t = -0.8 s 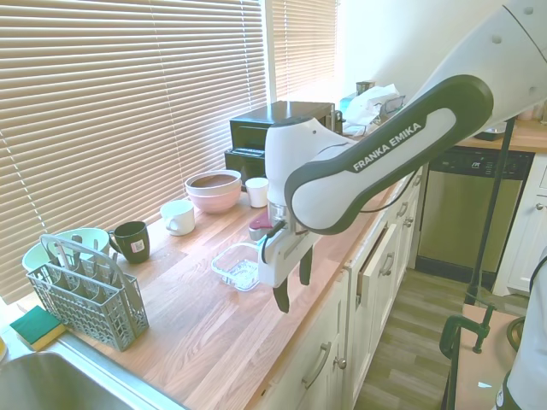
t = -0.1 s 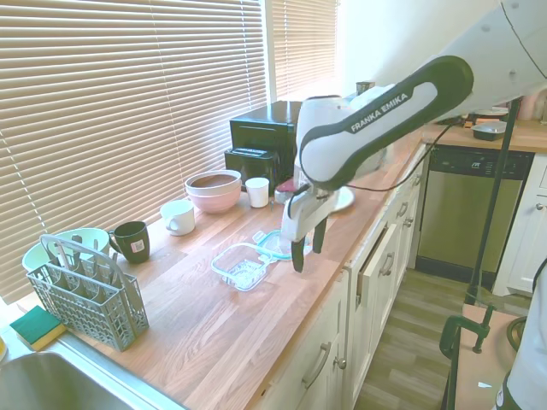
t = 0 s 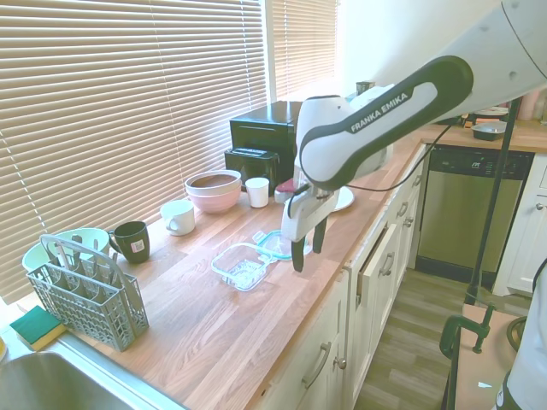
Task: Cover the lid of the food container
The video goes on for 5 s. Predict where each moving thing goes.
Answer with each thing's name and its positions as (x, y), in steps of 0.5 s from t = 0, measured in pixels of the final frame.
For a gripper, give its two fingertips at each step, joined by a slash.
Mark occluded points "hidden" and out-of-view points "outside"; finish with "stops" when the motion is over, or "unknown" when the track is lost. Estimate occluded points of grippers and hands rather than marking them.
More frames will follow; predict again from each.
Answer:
clear lid with teal rim: (282, 244) (282, 244) (282, 244) (282, 244) (282, 244) (282, 244) (282, 244) (281, 245) (280, 246) (277, 245) (271, 241)
white gripper with black fingers: (299, 272)/(317, 253) (298, 233)/(315, 223) (299, 227)/(314, 221) (296, 227)/(310, 224) (288, 233)/(302, 232) (282, 234)/(296, 232) (282, 233)/(295, 231) (284, 234)/(294, 232) (287, 234)/(293, 233) (287, 231)/(290, 230) (280, 221)/(283, 219)

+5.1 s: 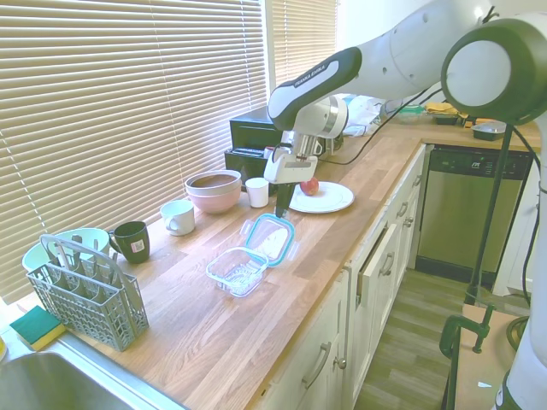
clear lid with teal rim: (269, 240) (269, 231) (258, 231) (258, 225) (251, 232) (248, 241) (246, 250) (243, 255) stops
white gripper with black fingers: (279, 218)/(281, 216) (269, 207)/(273, 205) (256, 208)/(260, 206) (255, 201)/(258, 199) (240, 213)/(245, 211) (232, 234)/(236, 231) (224, 256)/(229, 253) (219, 270)/(224, 265) (216, 273)/(222, 268) (211, 271)/(221, 261) (235, 248)/(253, 232)

